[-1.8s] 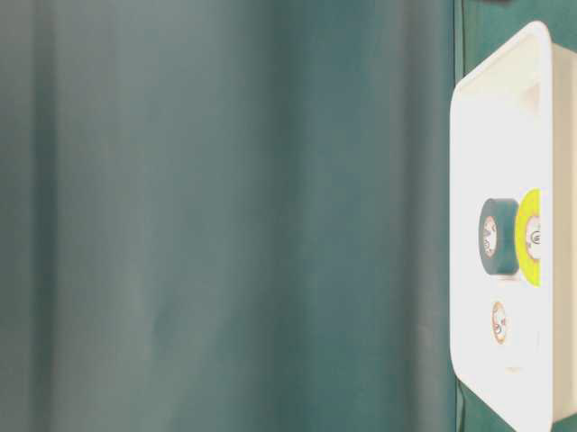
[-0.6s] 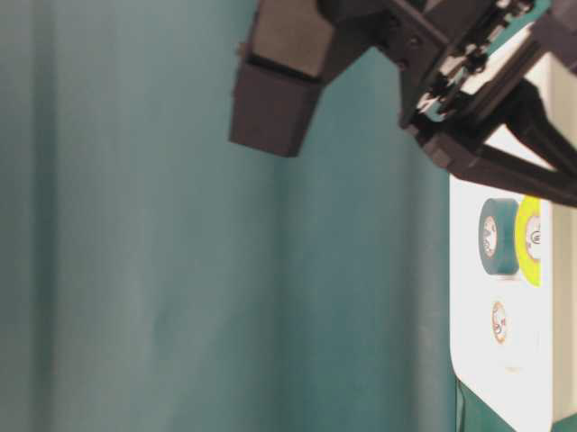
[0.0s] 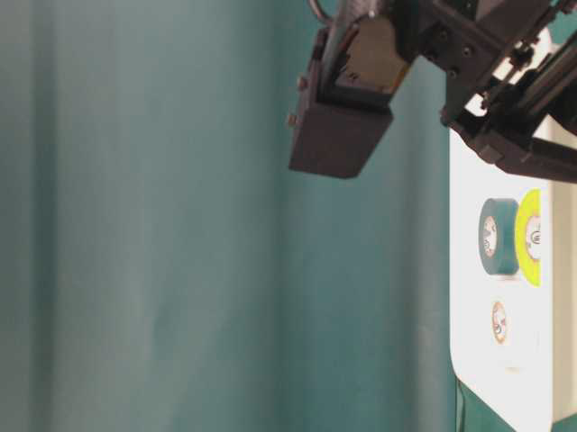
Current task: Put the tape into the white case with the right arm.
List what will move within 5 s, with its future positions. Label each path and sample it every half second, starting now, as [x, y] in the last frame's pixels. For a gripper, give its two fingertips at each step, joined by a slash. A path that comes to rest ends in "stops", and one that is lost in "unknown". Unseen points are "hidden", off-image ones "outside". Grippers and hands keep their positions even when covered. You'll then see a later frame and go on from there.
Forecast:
black tape roll: hidden hidden hidden hidden hidden hidden [550, 363] [483, 343] [455, 332] [487, 333] [518, 334]
robot's right gripper: outside outside outside outside outside outside [567, 340]/[558, 338] [446, 330]/[442, 326] [427, 327]/[424, 323] [449, 341]/[424, 310] [462, 329]/[436, 302]

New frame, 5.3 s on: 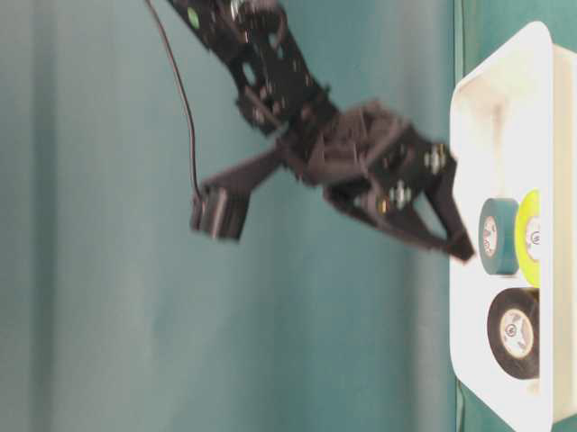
robot's right gripper: [461, 266]/[435, 247] [469, 131]/[442, 129] [480, 18]/[452, 33] outside outside outside outside outside outside outside outside

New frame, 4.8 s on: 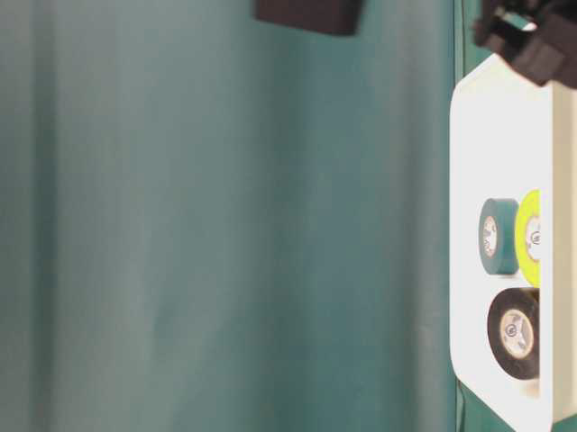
red tape roll: hidden hidden hidden hidden hidden hidden hidden [475, 169] [457, 159] [458, 154] [486, 155]
robot's right gripper: outside outside outside outside outside outside [534, 174]/[527, 175] [455, 170]/[451, 168] [431, 149]/[428, 146] [428, 152]/[425, 148] [456, 140]/[434, 121]

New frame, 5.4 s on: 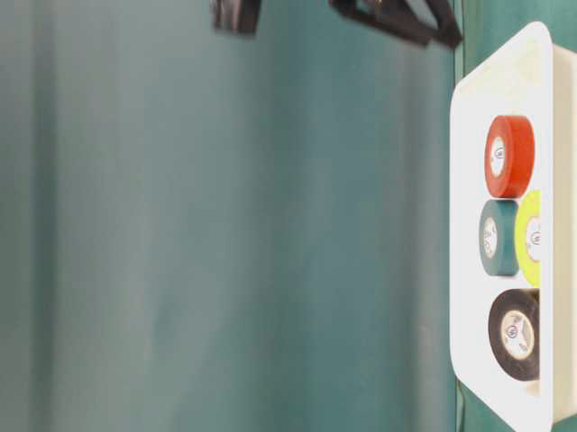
blue tape roll: hidden hidden hidden hidden hidden hidden hidden hidden hidden [574, 59] [547, 71]
robot's right gripper: [454, 51]/[431, 40] outside outside outside outside outside outside outside outside outside [573, 18]/[564, 26]

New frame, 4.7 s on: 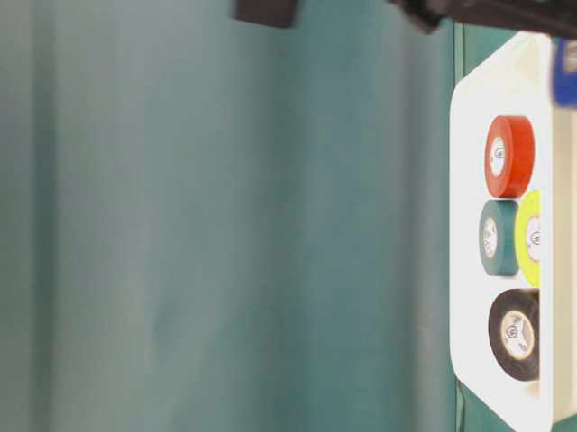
blue tape roll: [574, 59] [528, 80] [476, 101] [480, 110] [520, 128] [536, 141] stops
robot's right gripper: outside [563, 34]/[553, 42] [478, 101]/[473, 102] [477, 107]/[472, 107] [490, 99]/[462, 102] [455, 3]/[431, 18] outside outside outside outside outside

